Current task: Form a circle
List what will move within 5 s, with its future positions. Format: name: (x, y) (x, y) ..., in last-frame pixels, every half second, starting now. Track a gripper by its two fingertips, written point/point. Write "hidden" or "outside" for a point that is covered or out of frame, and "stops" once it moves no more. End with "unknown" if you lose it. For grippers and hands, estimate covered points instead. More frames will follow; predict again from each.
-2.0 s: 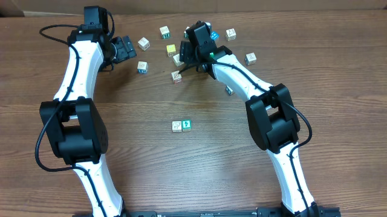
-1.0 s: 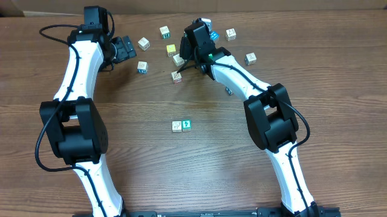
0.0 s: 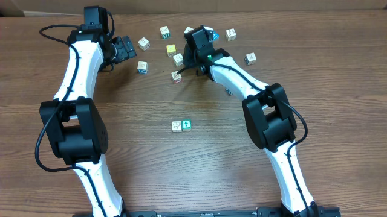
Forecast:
wooden block with green L face: (208, 32) hidden hidden hidden hidden hidden (227, 86) (228, 108) (225, 115) (220, 116) (219, 115)
robot's right gripper: (189, 53)/(202, 55) (196, 66)/(210, 67) (197, 65)/(207, 65) (198, 65)/(208, 64) (200, 65)/(206, 64) (205, 54)/(210, 54) (225, 78)/(231, 78) (227, 103)/(233, 104) (224, 109)/(230, 110) (220, 111)/(225, 112) (218, 110)/(223, 111)

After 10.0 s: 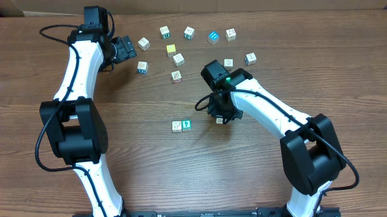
wooden block with green L face: (221, 119) (216, 119) (212, 122) (212, 123) (211, 123) (206, 123) stops
robot's right gripper: (220, 114)/(225, 115) (217, 114)/(222, 115) (211, 117)/(216, 117) (208, 119)/(218, 119) (210, 119)/(216, 120) (205, 120)/(210, 120) (201, 120)/(211, 121) (203, 110)/(213, 111) (221, 115)/(222, 115) (222, 117)/(222, 117) (223, 120)/(223, 120)

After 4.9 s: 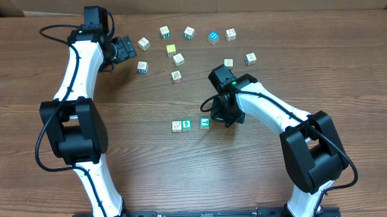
wooden block with green L face: (205, 124) (205, 124) (205, 124) (204, 124) (204, 124) (200, 124) (196, 124) stops
robot's right gripper: (223, 120)/(223, 120) (223, 122)/(223, 122) (223, 123)/(223, 123) (212, 124)/(212, 124) (212, 122)/(212, 122) (207, 123)/(207, 123) (203, 124)/(203, 124) (203, 124)/(203, 124) (205, 121)/(205, 121) stops

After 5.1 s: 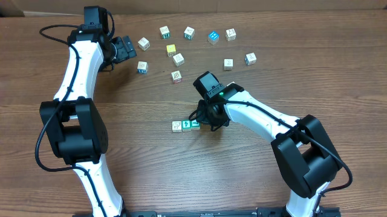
robot's right gripper: (206, 120)/(207, 120) (207, 120)/(208, 120) (207, 120)/(208, 120) (205, 120)/(210, 121) (201, 119)/(214, 121) (198, 118)/(217, 122) (195, 118)/(221, 122) stops

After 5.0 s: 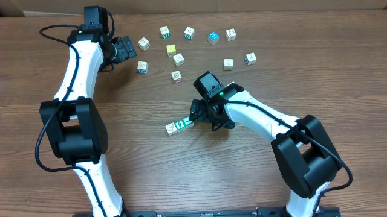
robot's right gripper: (195, 117)/(222, 122) (195, 117)/(222, 122) (195, 117)/(222, 122) (196, 117)/(222, 122) (203, 72)/(231, 77) (216, 63)/(242, 66) (178, 109)/(204, 99) (169, 126)/(193, 112) (169, 127)/(194, 114) stops

